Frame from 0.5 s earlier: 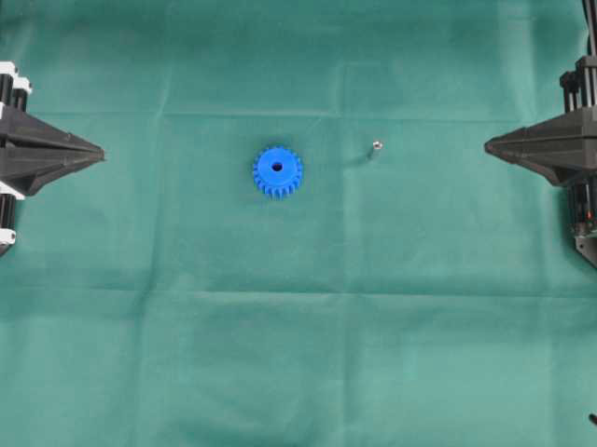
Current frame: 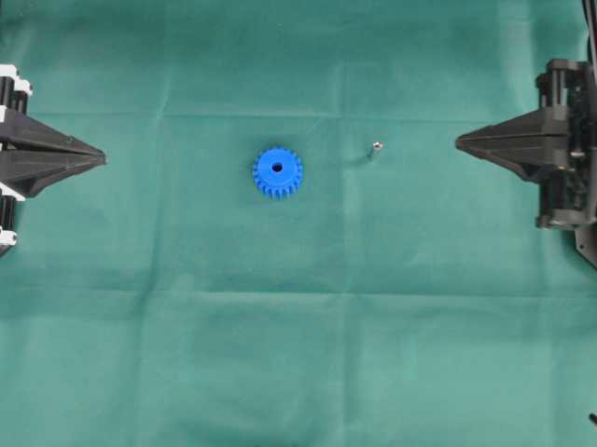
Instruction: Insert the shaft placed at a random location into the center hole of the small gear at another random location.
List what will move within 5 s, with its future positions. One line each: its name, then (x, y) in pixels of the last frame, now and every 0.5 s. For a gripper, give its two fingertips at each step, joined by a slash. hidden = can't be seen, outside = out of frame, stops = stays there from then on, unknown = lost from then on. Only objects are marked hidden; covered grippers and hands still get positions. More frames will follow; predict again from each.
small metal shaft: (375, 150) (375, 150) (375, 150) (374, 150) (373, 147) (375, 142) (356, 142) (302, 152) (292, 154) (282, 157) (273, 159)
robot's right gripper: (454, 140)/(454, 140) (387, 165)/(396, 111) (362, 169)/(373, 123) (364, 159)/(373, 126) (365, 147)/(367, 140) (369, 135)/(371, 127) (364, 136)/(366, 128) (292, 151)/(294, 143) (260, 158)/(261, 150) stops

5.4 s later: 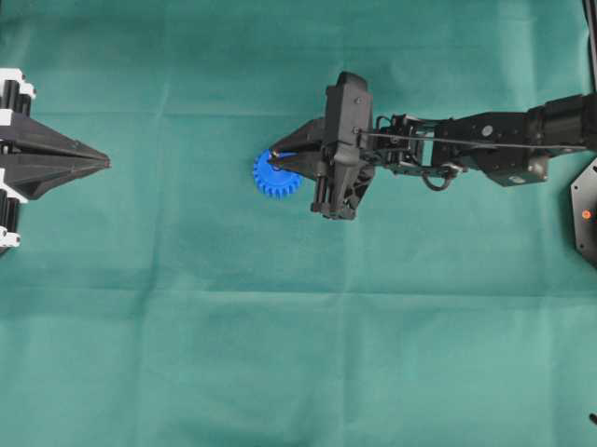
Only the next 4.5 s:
robot's right gripper: (263, 159)/(264, 151) (262, 153)/(263, 145) (264, 159)/(265, 151) (266, 166)/(267, 158) (267, 166)/(268, 158) (265, 184)/(271, 142) (259, 174)/(266, 129) (264, 169)/(271, 123) (326, 169)/(332, 121) unknown

